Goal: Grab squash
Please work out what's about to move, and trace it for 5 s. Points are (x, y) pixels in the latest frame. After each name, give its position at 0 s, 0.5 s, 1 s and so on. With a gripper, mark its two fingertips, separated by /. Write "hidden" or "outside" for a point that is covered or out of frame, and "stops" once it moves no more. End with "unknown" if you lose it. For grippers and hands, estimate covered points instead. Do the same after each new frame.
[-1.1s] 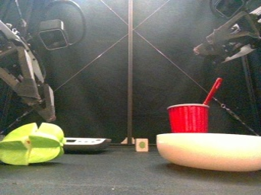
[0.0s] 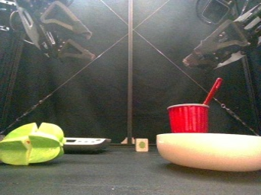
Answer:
left gripper: (89, 36)/(94, 57) (89, 41)/(92, 62) (88, 46)/(91, 66) (87, 51)/(89, 70) (87, 51)/(89, 70) (85, 55)/(87, 74) (82, 59)/(85, 77) (80, 61)/(84, 79) (79, 62)/(83, 80) (77, 64)/(81, 82) (77, 65)/(81, 82)
right gripper: (184, 61)/(186, 65) (176, 57)/(177, 62) (168, 53)/(168, 59) (159, 48)/(159, 56) (167, 65)/(171, 69) (169, 90)/(175, 92) (172, 109)/(177, 110) (172, 120)/(177, 122) (172, 130)/(177, 133) (169, 136)/(174, 139) (168, 139)/(172, 142)

